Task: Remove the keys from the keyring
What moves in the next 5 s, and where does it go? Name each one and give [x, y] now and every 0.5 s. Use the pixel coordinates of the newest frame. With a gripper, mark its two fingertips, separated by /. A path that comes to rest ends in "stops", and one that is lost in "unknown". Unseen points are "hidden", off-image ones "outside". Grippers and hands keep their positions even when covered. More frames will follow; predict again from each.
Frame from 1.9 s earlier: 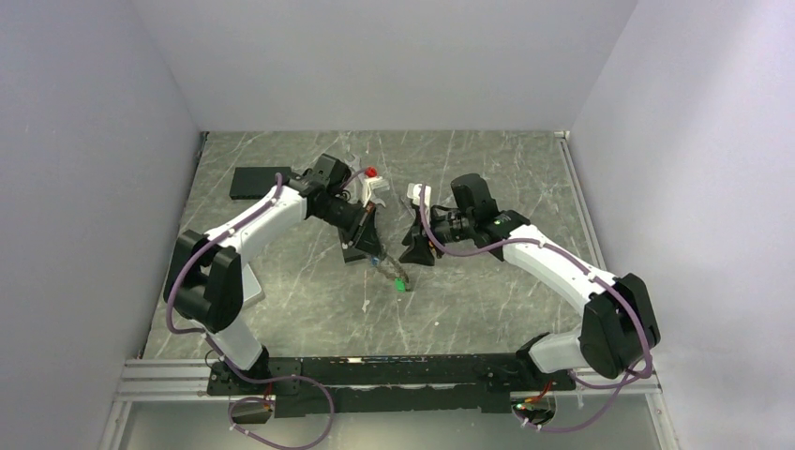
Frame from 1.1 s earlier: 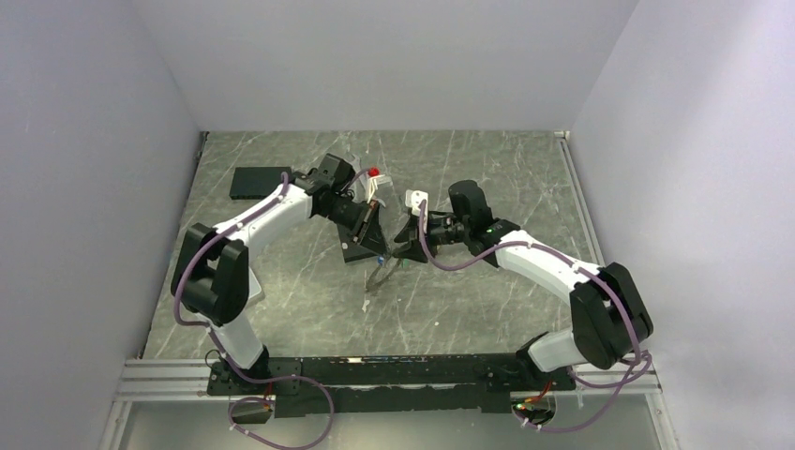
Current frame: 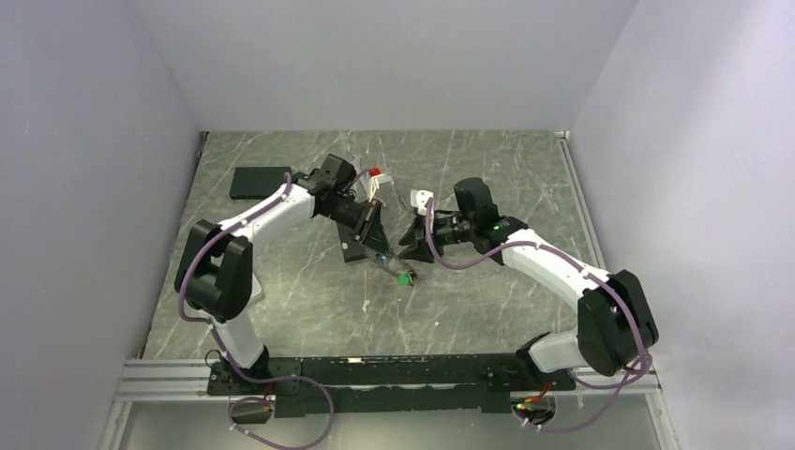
large flat metal keyring: [394, 266] [388, 267] [387, 267] [388, 263] [387, 260] [381, 261] [380, 262] [378, 257] [378, 250] [383, 255] [382, 259]
key with green tag: [404, 280] hidden hidden hidden [405, 257] hidden hidden hidden [380, 261] hidden hidden
robot's left gripper: [392, 256]/[392, 256] [395, 254]/[395, 254] [395, 252]/[395, 252] [393, 251]/[393, 251] [389, 246]/[389, 246] [390, 245]/[390, 245] [391, 244]/[391, 244] [389, 243]/[389, 243] [386, 242]/[386, 242] [384, 240]/[384, 240] [380, 245]/[380, 245]
robot's right gripper: [399, 255]/[399, 243] [396, 253]/[396, 241] [396, 250]/[397, 241] [396, 247]/[396, 246] [398, 250]/[398, 250] [394, 249]/[396, 237] [388, 251]/[390, 238] [388, 247]/[388, 243] [389, 246]/[389, 246] [403, 245]/[405, 232] [411, 227]/[414, 198]

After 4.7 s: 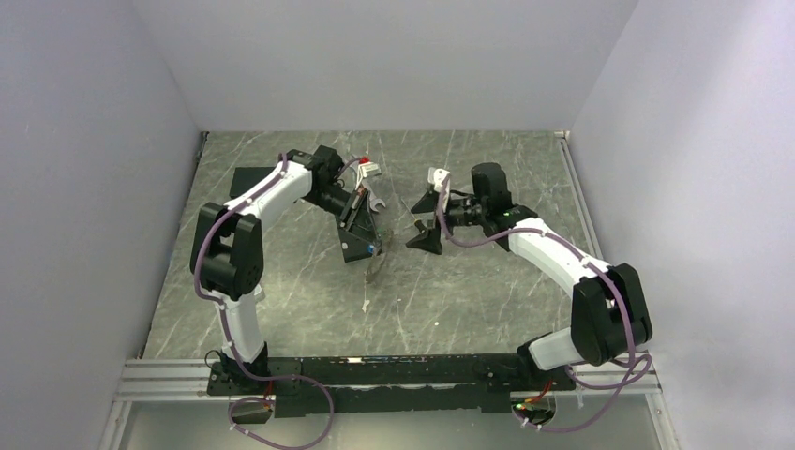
large flat metal keyring: [380, 255] [384, 262] [396, 270] [393, 267] [390, 267] [384, 266] stops
key with blue tag: [373, 249] [374, 256] [379, 258] [381, 255] [372, 261] [361, 262] [356, 265] stops
key with green tag: hidden hidden [422, 284] [409, 285] [405, 289] [393, 290] [391, 293] stops
robot's left gripper: [381, 244]/[381, 244] [383, 254]/[383, 254] [390, 256]/[390, 256] [391, 254]/[391, 254] [376, 268]/[376, 268] [367, 264]/[367, 264] [361, 269]/[361, 269] stops
robot's right gripper: [407, 243]/[412, 211] [414, 230]/[420, 201] [423, 245]/[427, 215] [424, 246]/[427, 221] [405, 258]/[404, 239] [388, 264]/[386, 249] [377, 263]/[376, 251] [370, 268]/[368, 256] stops

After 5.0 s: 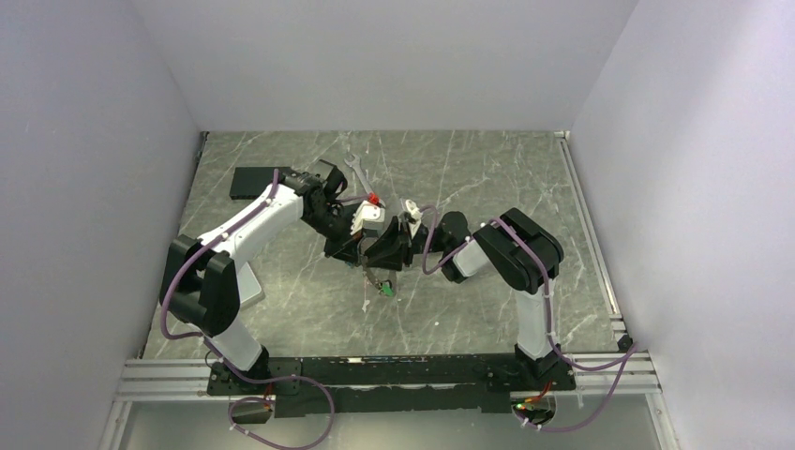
large flat metal keyring: [380, 262] [379, 262] [376, 262] [375, 261] [378, 266] [384, 274] [391, 280] stops
key with green tag: [386, 290] [389, 288] [383, 291] [379, 290] [363, 296] [361, 299] [367, 298] [361, 298] [357, 296] [359, 291] [361, 288]
robot's left gripper: [360, 264]/[360, 264] [361, 264]/[361, 264] [357, 261]/[357, 261] [355, 256]/[355, 256] [361, 256]/[361, 256] [365, 261]/[365, 261] [363, 265]/[363, 265] [358, 265]/[358, 265] [364, 256]/[364, 256] [366, 252]/[366, 252] [368, 250]/[368, 250]
robot's right gripper: [366, 263]/[364, 253] [363, 264]/[362, 254] [362, 259]/[362, 259] [363, 258]/[363, 258] [362, 263]/[362, 263] [364, 261]/[364, 261] [374, 257]/[373, 244] [378, 260]/[376, 241] [377, 254]/[374, 238] [374, 257]/[372, 242] [372, 258]/[369, 244]

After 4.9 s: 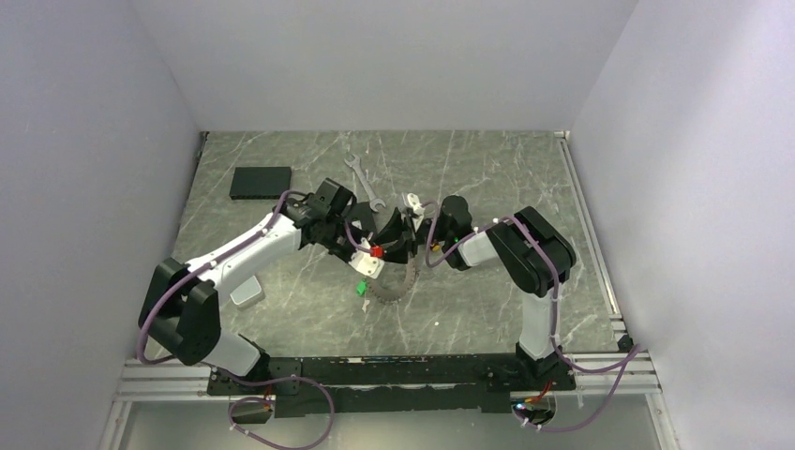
robot's left gripper: [367, 251]/[367, 251] [369, 250]/[369, 250] [369, 250]/[369, 250] [365, 250]/[365, 250] [361, 249]/[361, 249] [359, 257]/[359, 257] [357, 261]/[352, 272] [344, 229]/[347, 236] [361, 255]/[363, 260] [368, 249]/[369, 253] [371, 257]/[372, 260]

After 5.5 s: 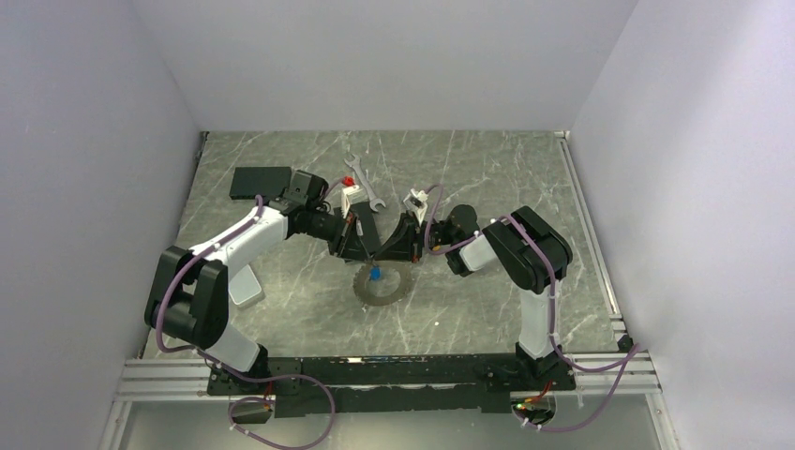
large flat metal keyring: [383, 282] [386, 282] [386, 286] [387, 289] [387, 290] [386, 288] [383, 283] [376, 280] [372, 277] [372, 275] [403, 256]
key with green tag: hidden hidden hidden hidden hidden hidden hidden [358, 281] [357, 277] [357, 275] [390, 254]
robot's left gripper: [371, 261]/[371, 261] [373, 260]/[373, 260] [372, 260]/[372, 260] [374, 262]/[374, 262] [374, 262]/[374, 262] [375, 262]/[375, 262] [375, 259]/[377, 259] [374, 257]/[375, 257] [374, 255]/[375, 255] [374, 254]/[374, 254] [359, 232]/[369, 238]
robot's right gripper: [374, 255]/[374, 255] [377, 252]/[375, 241] [381, 257]/[380, 246] [378, 261]/[376, 251] [377, 262]/[376, 252] [375, 260]/[375, 259] [374, 255]/[374, 254] [372, 252]/[372, 251] [373, 249]/[373, 249] [374, 249]/[374, 249] [384, 239]/[384, 239]

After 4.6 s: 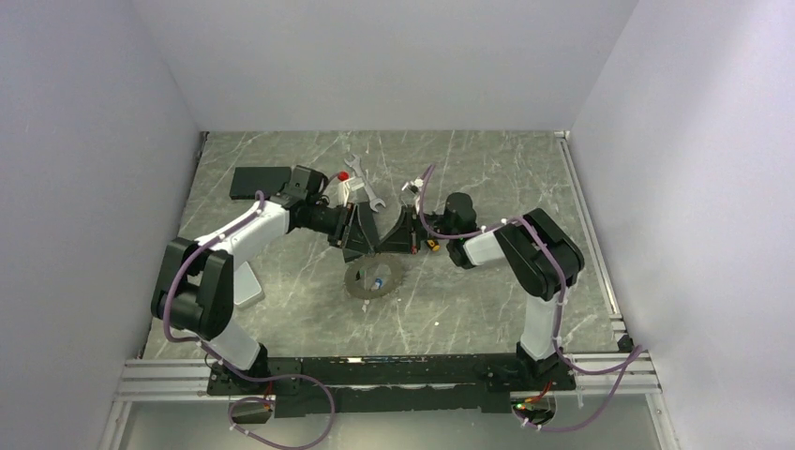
large flat metal keyring: [373, 275] [412, 250] [452, 226] [494, 200] [492, 214] [489, 227] stops
key with blue tag: [376, 283] [377, 277] [378, 271] [379, 265] [379, 265] [379, 265] hidden hidden hidden hidden hidden
key with green tag: [358, 275] [399, 249] [440, 222] [484, 195] [480, 207] [475, 222] stops
robot's left gripper: [371, 253]/[375, 254] [356, 231]/[366, 239] [352, 229]/[364, 238] [355, 225]/[367, 234] [354, 225]/[367, 234] [360, 242]/[372, 258] [370, 266]/[379, 283] [369, 265]/[377, 281] [377, 272]/[377, 272] [414, 237]/[414, 237] [447, 222]/[447, 222]
robot's right gripper: [375, 247]/[375, 247] [388, 235]/[388, 235] [428, 210]/[429, 209] [500, 183]/[500, 183] [493, 206]/[493, 206] [482, 240]/[486, 236] [480, 229]/[490, 219] [478, 222]/[490, 212] [478, 221]/[489, 211] [493, 211]/[507, 204] [513, 199]/[530, 193]

